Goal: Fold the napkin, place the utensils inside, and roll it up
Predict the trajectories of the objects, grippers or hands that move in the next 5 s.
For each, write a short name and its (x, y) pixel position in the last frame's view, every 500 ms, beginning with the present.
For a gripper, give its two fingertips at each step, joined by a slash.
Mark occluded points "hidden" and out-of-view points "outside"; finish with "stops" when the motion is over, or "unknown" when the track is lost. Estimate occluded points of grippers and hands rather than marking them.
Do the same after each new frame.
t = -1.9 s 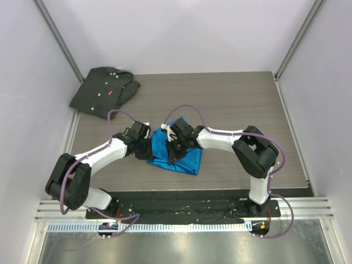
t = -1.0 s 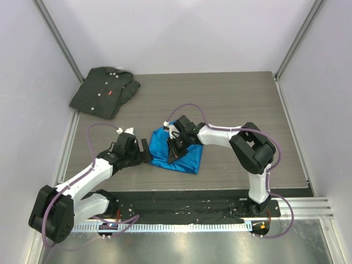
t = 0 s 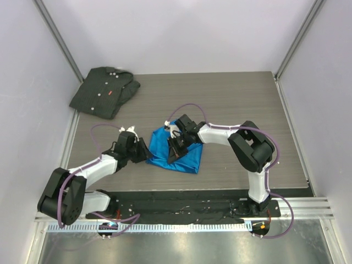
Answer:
robot's left gripper: (148, 157)/(152, 155) (151, 158)/(151, 158) (151, 158)/(151, 158) (150, 158)/(150, 158) (150, 158)/(150, 158) (150, 159)/(150, 159) (150, 160)/(150, 160) (151, 160)/(151, 160) (151, 160)/(151, 160) (146, 158)/(151, 157) (135, 159)/(148, 155)
robot's right gripper: (169, 162)/(170, 162) (171, 159)/(174, 158) (182, 164)/(185, 163) (189, 166)/(192, 165) (194, 164)/(196, 164) (196, 163)/(198, 163) (175, 164)/(182, 156) (168, 168)/(173, 158) (169, 169)/(172, 160) (169, 168)/(170, 165) (167, 177)/(168, 175)

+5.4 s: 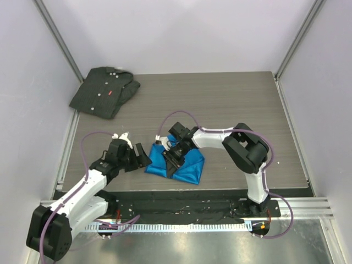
robot's left gripper: (139, 165)/(151, 161) (145, 164)/(152, 162) (151, 163)/(151, 162) (152, 162)/(152, 162) (151, 163)/(151, 163) (151, 163)/(151, 163) (145, 162)/(154, 159) (139, 161)/(149, 158) (146, 161)/(152, 159) (150, 162)/(150, 162) (151, 162)/(151, 162)
robot's right gripper: (168, 176)/(169, 175) (169, 175)/(170, 174) (169, 174)/(170, 174) (169, 163)/(173, 160) (169, 177)/(175, 166) (169, 177)/(173, 167) (168, 175)/(169, 172) (167, 176)/(168, 174) (167, 175)/(168, 174) (167, 176)/(169, 174) (178, 173)/(185, 165)

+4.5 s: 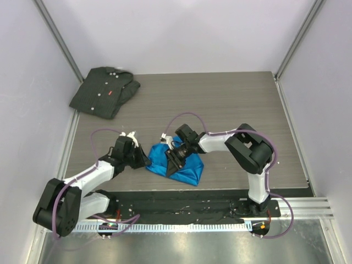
robot's left gripper: (150, 162)/(150, 162) (151, 162)/(151, 162) (151, 162)/(151, 162) (151, 162)/(151, 162) (152, 162)/(152, 162) (154, 160)/(154, 160) (156, 159)/(156, 159) stops
robot's right gripper: (167, 176)/(169, 174) (178, 173)/(185, 165) (185, 178)/(193, 170) (185, 182)/(192, 175) (186, 186)/(191, 182) (187, 186)/(193, 185) (183, 172)/(196, 165) (186, 182)/(198, 174) (188, 189)/(193, 186) (193, 186)/(195, 186) (193, 184)/(200, 184)

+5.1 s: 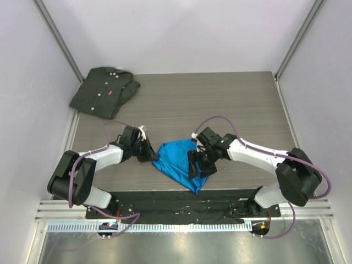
blue napkin: (183, 163) (183, 163) (183, 163) (182, 162) (180, 167) (181, 171) (180, 171) (180, 171) (177, 169) (173, 167) (173, 167)
robot's left gripper: (158, 159)/(158, 159) (158, 159)/(158, 159) (158, 159)/(158, 159) (156, 160)/(157, 159) (138, 160)/(150, 157) (144, 164)/(155, 161) (152, 163)/(157, 162) (156, 164)/(156, 164) (150, 165)/(150, 165) (147, 165)/(147, 165) (147, 164)/(147, 164)
robot's right gripper: (189, 179)/(200, 177) (166, 178)/(176, 167) (166, 179)/(174, 168) (169, 174)/(173, 170) (168, 180)/(170, 178) (171, 181)/(172, 180) (170, 181)/(171, 180) (170, 180)/(172, 179) (173, 177)/(181, 169) (180, 182)/(189, 171) (185, 180)/(189, 175)

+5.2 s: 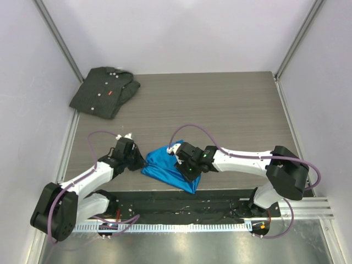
blue napkin: (173, 167) (173, 168) (173, 168) (173, 168) (173, 168) (172, 168) (171, 171) (173, 176) (176, 173) (177, 170) (174, 169)
robot's left gripper: (147, 164)/(147, 164) (147, 164)/(147, 164) (147, 163)/(147, 163) (149, 160)/(149, 160) (149, 160)/(149, 160) (149, 160)/(149, 160) (140, 161)/(149, 157) (136, 162)/(148, 158) (142, 165)/(153, 161) (149, 163)/(154, 162) (150, 162)/(150, 162)
robot's right gripper: (186, 180)/(189, 177) (185, 186)/(187, 185) (186, 188)/(188, 186) (180, 187)/(191, 177) (167, 186)/(177, 171) (167, 182)/(171, 176) (165, 185)/(166, 182) (170, 188)/(171, 186) (173, 183)/(174, 183) (173, 180)/(173, 181) (171, 174)/(178, 173)

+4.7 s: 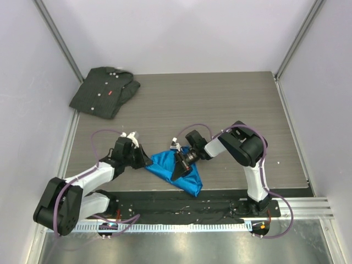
blue napkin: (177, 170) (173, 168) (172, 167) (170, 168) stops
robot's left gripper: (152, 162)/(152, 162) (147, 163)/(147, 163) (146, 164)/(146, 164) (146, 164)/(146, 164) (146, 162)/(146, 162) (147, 159)/(147, 159) (148, 159)/(148, 159) (148, 159)/(148, 159) (148, 159)/(148, 159) (134, 153)/(148, 148) (136, 150)/(146, 146)
robot's right gripper: (173, 180)/(174, 180) (172, 175)/(181, 167) (179, 188)/(189, 177) (184, 185)/(187, 181) (181, 191)/(182, 190) (180, 188)/(189, 179) (173, 190)/(181, 176) (173, 189)/(179, 176) (175, 186)/(180, 177) (172, 183)/(174, 180) (172, 182)/(173, 180)

